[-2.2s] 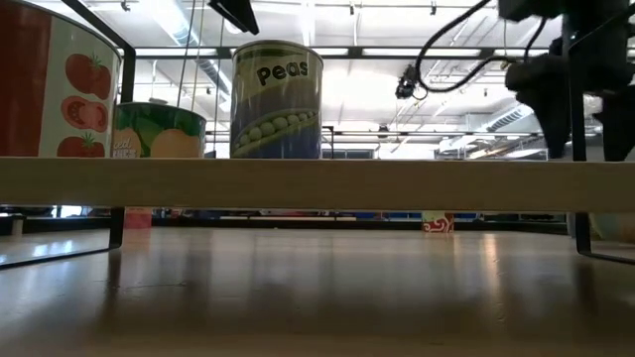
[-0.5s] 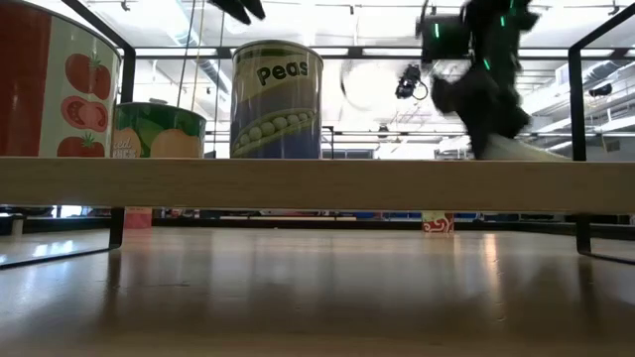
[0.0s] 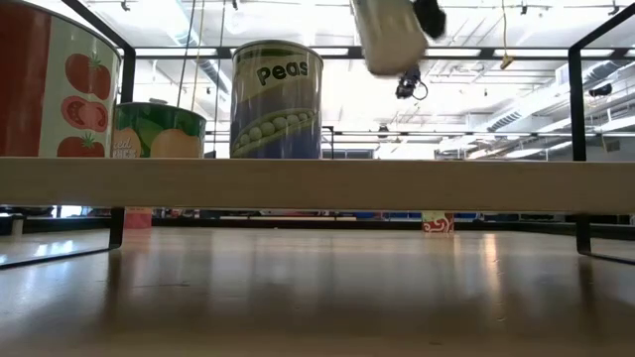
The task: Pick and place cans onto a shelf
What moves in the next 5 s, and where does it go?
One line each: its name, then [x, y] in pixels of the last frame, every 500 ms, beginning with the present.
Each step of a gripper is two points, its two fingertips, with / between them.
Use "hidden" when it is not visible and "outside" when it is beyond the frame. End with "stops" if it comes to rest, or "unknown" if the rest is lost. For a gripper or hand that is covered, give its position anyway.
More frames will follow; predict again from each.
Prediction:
yellow carrot can: [389, 25] [343, 0] [259, 0] [217, 19] [217, 52] [222, 60] stops
robot's left gripper: outside outside outside outside outside outside outside outside outside [252, 27]/[266, 18] [250, 35]/[268, 27]
robot's right gripper: outside/[376, 26] outside outside outside outside outside outside outside [414, 70]/[424, 84] [438, 127]/[436, 128] [451, 173]/[444, 173]

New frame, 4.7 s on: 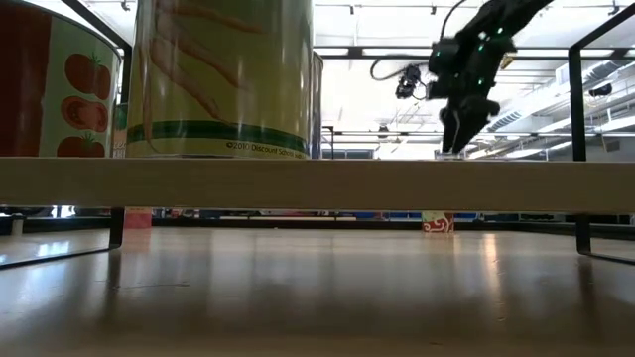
spaghetti sauce can: [438, 211] [438, 211] [438, 211] [417, 163] [397, 114] [390, 82] [404, 74] [418, 65] [431, 107] [434, 119] [431, 118]
robot's left gripper: [248, 34]/[264, 26] [252, 34]/[272, 25] [250, 37]/[271, 27] [250, 37]/[270, 28] [240, 30]/[258, 23] [224, 29]/[240, 17] outside outside stops
robot's right gripper: [451, 149]/[442, 149] [440, 177]/[435, 175] [434, 191]/[431, 192] [432, 188]/[431, 188] [406, 122]/[411, 128] [377, 20]/[380, 46] outside [428, 19]/[411, 60] [440, 73]/[417, 99] [430, 80]/[410, 105] [421, 81]/[403, 104]

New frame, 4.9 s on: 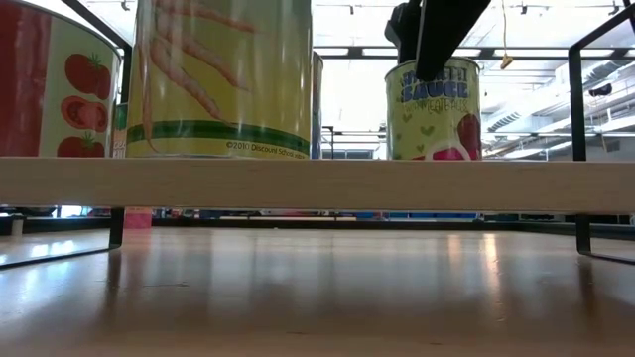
spaghetti sauce can: [433, 118] [424, 117] [416, 116] stops
robot's left gripper: outside outside outside outside outside outside outside outside outside outside [169, 6]/outside
robot's right gripper: [425, 79]/[405, 104] [413, 77]/[395, 103] [401, 66]/[383, 99] [405, 39]/[383, 81] [363, 67]/[359, 102] [364, 50]/[360, 90] [519, 61]/[473, 93] [474, 82]/[443, 108] [468, 81]/[437, 107] [502, 16]/[460, 62] outside

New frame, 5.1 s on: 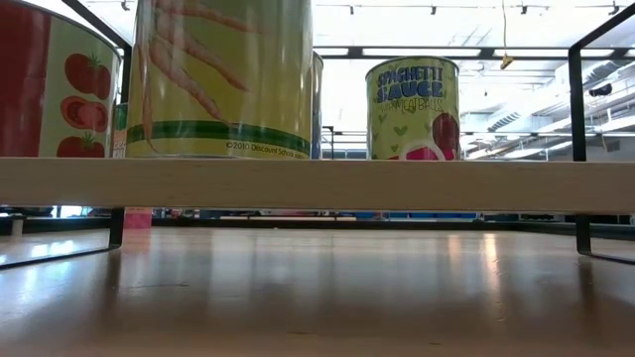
pink fruit can: [137, 205] [137, 205] [137, 205] [137, 205] [138, 205] [149, 205] hidden hidden [286, 205] [281, 208] [281, 208]
robot's left gripper: [167, 12]/[199, 7] [148, 92]/[184, 100] [140, 150]/[177, 152] [136, 162]/[169, 167] [141, 185]/[169, 191] [165, 188]/[170, 189] [236, 153]/[237, 154] [297, 152]/[298, 152] [296, 181]/[297, 181] [289, 181]/[298, 182] [252, 123]/[263, 121]
robot's right gripper: outside outside/[373, 4] [368, 27]/[377, 40] [382, 41]/[387, 53] [397, 54]/[398, 64] [400, 61]/[404, 70] [405, 58]/[409, 65] [412, 32]/[418, 45] outside/[429, 12] outside outside/[404, 11]

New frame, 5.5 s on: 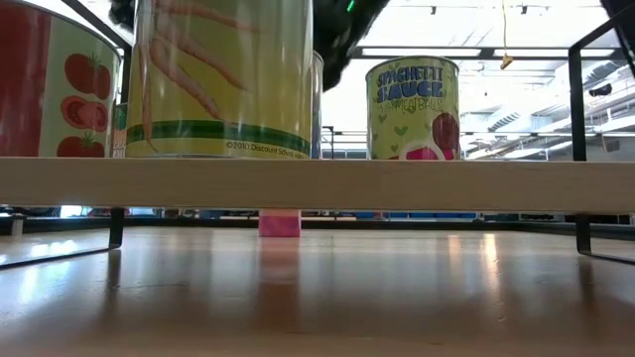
pink fruit can: [280, 208] [280, 208] [281, 208] [281, 208] hidden hidden hidden hidden [478, 27] [493, 60] [486, 61]
robot's left gripper: [178, 53]/[189, 46] [180, 79]/[197, 75] [188, 79]/[204, 77] [190, 79]/[206, 79] [186, 80]/[198, 83] [189, 78]/[202, 81] stops
robot's right gripper: [283, 86]/[291, 102] [266, 146]/[272, 157] [261, 167]/[268, 174] [271, 180]/[275, 187] [271, 148]/[274, 157] outside outside outside outside outside/[392, 3] outside

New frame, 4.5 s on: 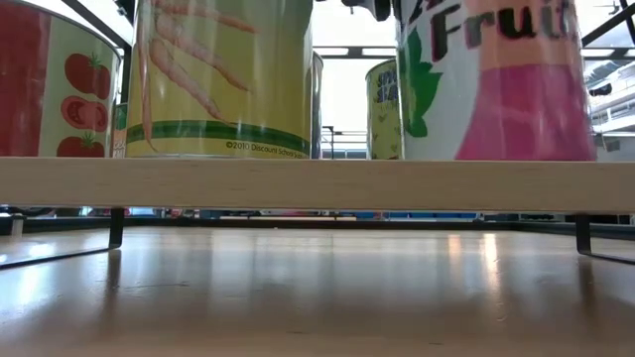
robot's right gripper: outside/[392, 2] outside outside outside outside outside outside outside outside outside outside

